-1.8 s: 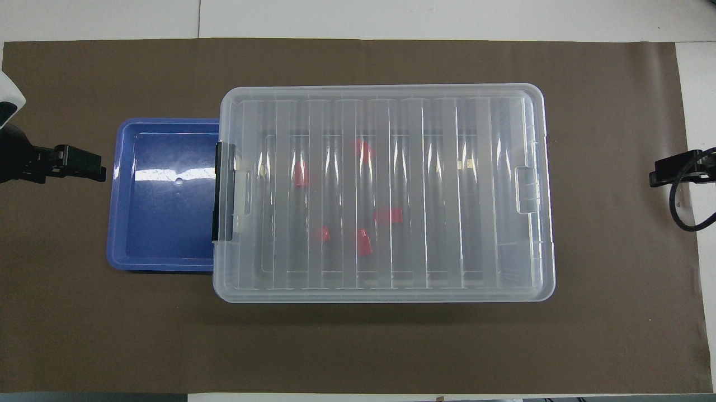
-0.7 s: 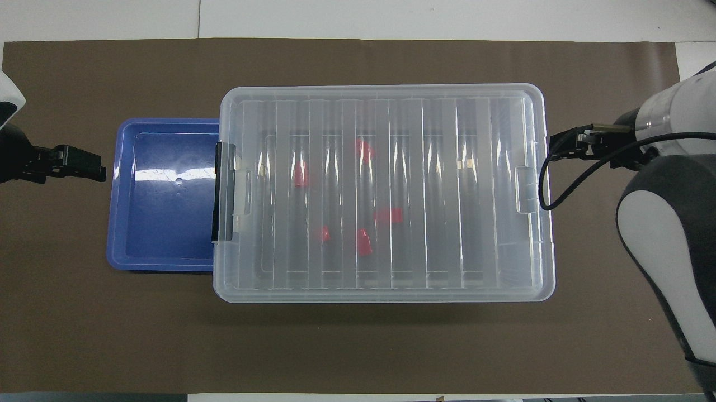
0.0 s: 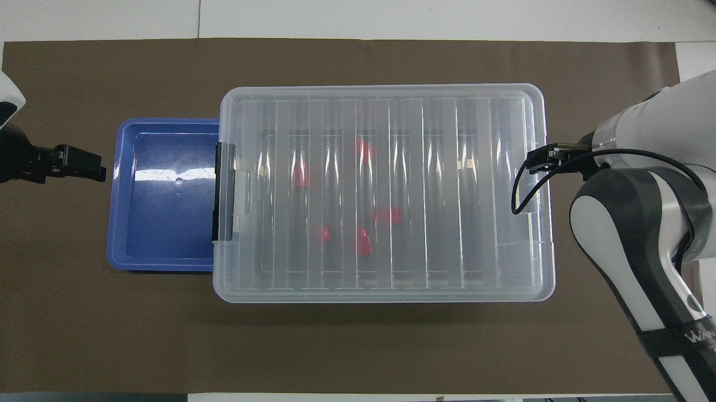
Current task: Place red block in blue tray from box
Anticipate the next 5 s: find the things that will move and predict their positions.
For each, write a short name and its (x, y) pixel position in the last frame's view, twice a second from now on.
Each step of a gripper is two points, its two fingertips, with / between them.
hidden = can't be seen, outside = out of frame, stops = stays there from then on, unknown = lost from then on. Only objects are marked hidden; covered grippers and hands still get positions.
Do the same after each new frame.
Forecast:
clear plastic lid: (384, 192) (384, 192) (386, 192) (412, 192) (443, 193) (469, 194) (488, 194) (500, 194) (505, 194) (510, 194) (515, 194)
robot's left gripper: (95, 172)/(38, 175) (95, 172)/(38, 175) (95, 172)/(38, 175) (95, 172)/(38, 175) (95, 172)/(38, 175) (95, 172)/(38, 175) (95, 172)/(38, 175) (97, 172)/(39, 174) (109, 173)/(51, 173) (196, 172)/(140, 170) (284, 174)/(234, 173)
robot's right gripper: (583, 174)/(535, 168) (578, 177)/(531, 171) (581, 179)/(535, 175) (609, 175)/(562, 175) (638, 175)/(592, 177) (666, 176)/(619, 180) (684, 178)/(637, 182) (698, 180)/(651, 185) (703, 180)/(656, 185) (713, 180)/(665, 187) (714, 180)/(666, 187)

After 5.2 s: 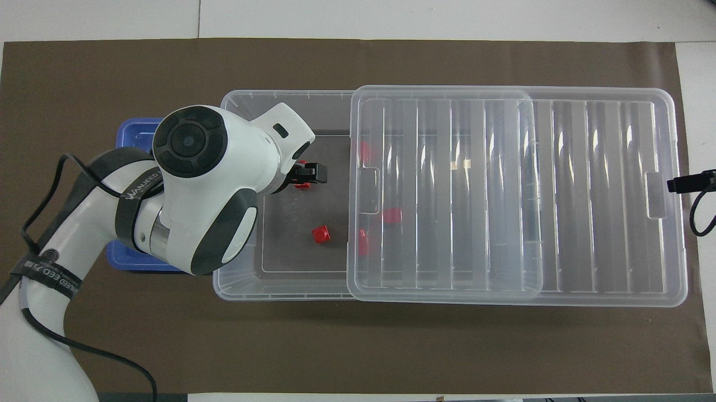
red block: (301, 174) (301, 174) (302, 174) (301, 174) (278, 170) (196, 156) (158, 167) (165, 176) (168, 183) stops
robot's left gripper: (311, 172)/(265, 172) (319, 173)/(279, 172) (313, 173)/(291, 173) (308, 169)/(293, 171) (281, 168)/(264, 169) (198, 154)/(180, 156) (157, 168)/(141, 167) (169, 176)/(154, 176) (177, 179)/(148, 178) (166, 163)/(121, 162) (134, 158)/(81, 155)
robot's right gripper: outside/(673, 184) outside/(666, 167) (685, 178)/(628, 178) (685, 179)/(628, 178) (682, 181)/(625, 179) (682, 181)/(625, 179) (703, 183)/(679, 184) (707, 189)/(706, 189) (695, 187)/(695, 187) (687, 190)/(687, 190) (666, 187)/(665, 187)

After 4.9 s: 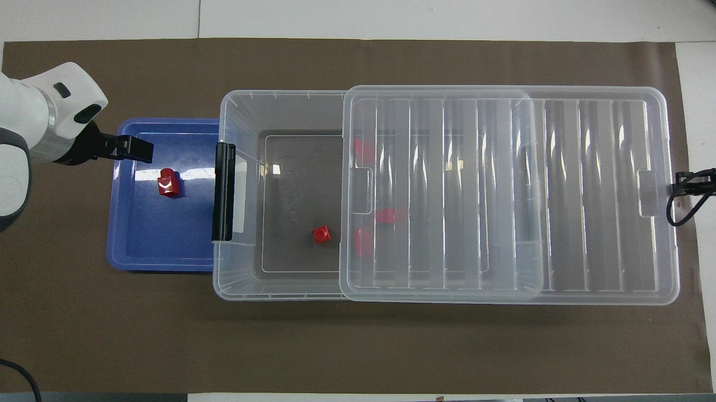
clear plastic lid: (508, 193) (478, 192) (444, 191) (419, 191) (405, 191) (396, 191) stops
robot's left gripper: (142, 154)/(90, 151) (108, 162)/(49, 159) (97, 164)/(36, 163) (100, 172)/(39, 170) stops
robot's right gripper: (673, 189)/(672, 189) (644, 185)/(644, 185) (608, 184)/(608, 184) (582, 184)/(582, 184) (570, 184)/(569, 184) (561, 185)/(560, 185) (560, 185)/(560, 185) (559, 185)/(558, 185) (558, 185)/(558, 185) (565, 186)/(564, 186) (648, 186)/(647, 186)

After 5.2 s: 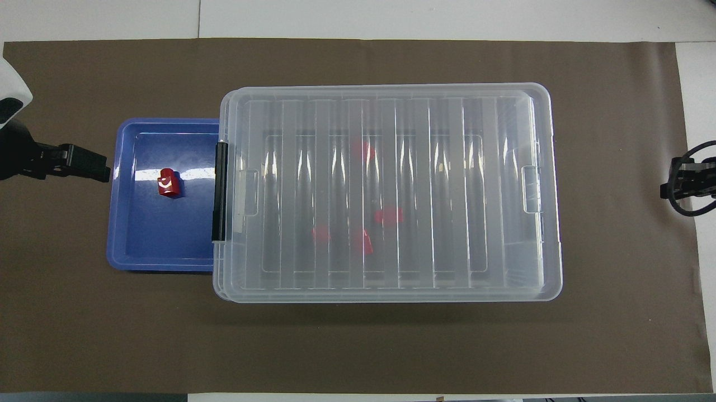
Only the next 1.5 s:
robot's right gripper: (670, 191)/(666, 191) (701, 185)/(652, 179) (706, 179)/(648, 173) (707, 177)/(648, 171)

